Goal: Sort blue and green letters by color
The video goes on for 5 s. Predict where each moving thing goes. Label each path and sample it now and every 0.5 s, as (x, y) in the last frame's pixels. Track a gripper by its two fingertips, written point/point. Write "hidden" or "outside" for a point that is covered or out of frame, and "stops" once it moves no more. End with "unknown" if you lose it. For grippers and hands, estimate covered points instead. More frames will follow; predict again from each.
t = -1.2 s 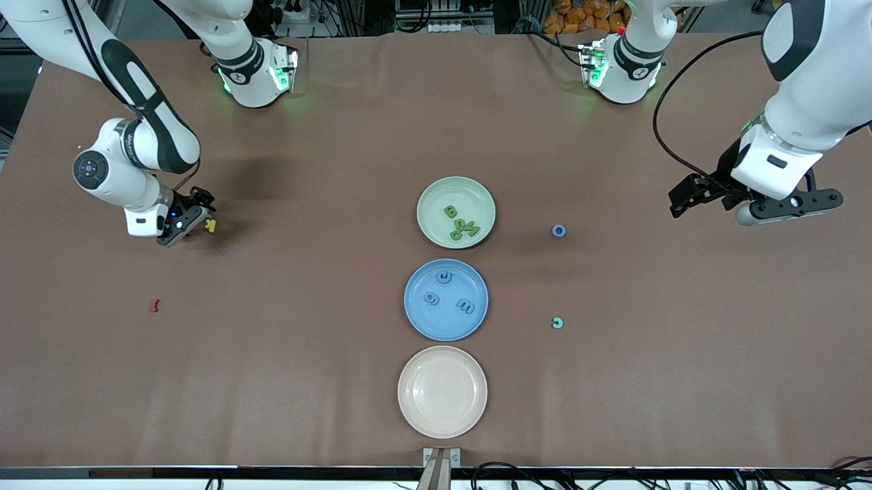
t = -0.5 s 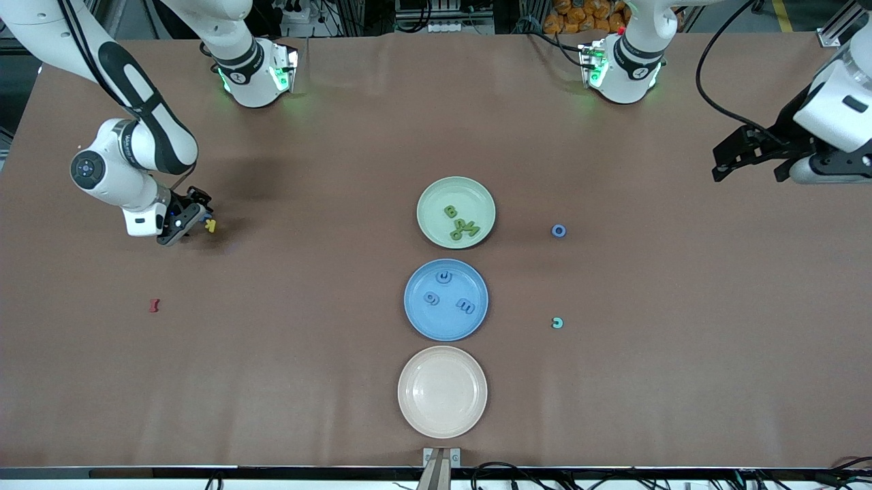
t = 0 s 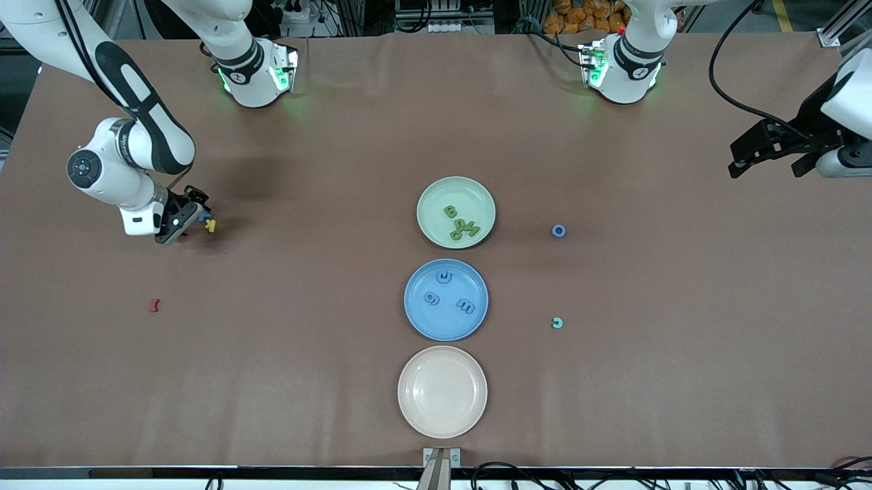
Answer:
blue letter X: (203, 218) (201, 219) (200, 221) (200, 225) (200, 226) (199, 233) (198, 239) (224, 249) (279, 257) hidden hidden
robot's right gripper: (184, 232)/(206, 209) (186, 231)/(205, 211) (191, 229)/(204, 214) (195, 229)/(204, 217) (195, 229)/(205, 218) (194, 237)/(202, 227) (192, 240)/(201, 230) (210, 253)/(220, 244) (268, 260)/(281, 253) (350, 270)/(364, 265) (407, 287)/(421, 284)

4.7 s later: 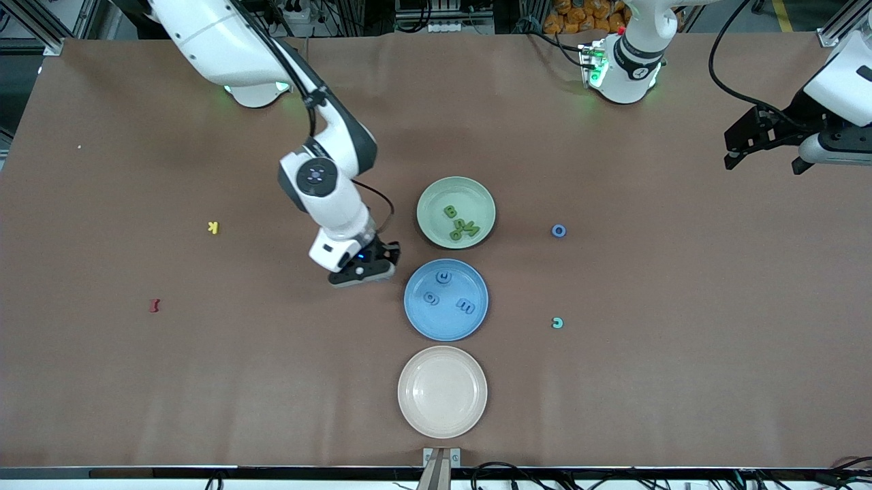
robot's right gripper: (374, 276)/(387, 272) (422, 292)/(436, 289) (423, 296)/(453, 287) (361, 299)/(399, 289) (271, 310)/(311, 301) (193, 294)/(235, 287) (134, 259)/(181, 256) (58, 208)/(116, 208) outside/(64, 156) outside/(60, 170) (9, 171)/(65, 175)

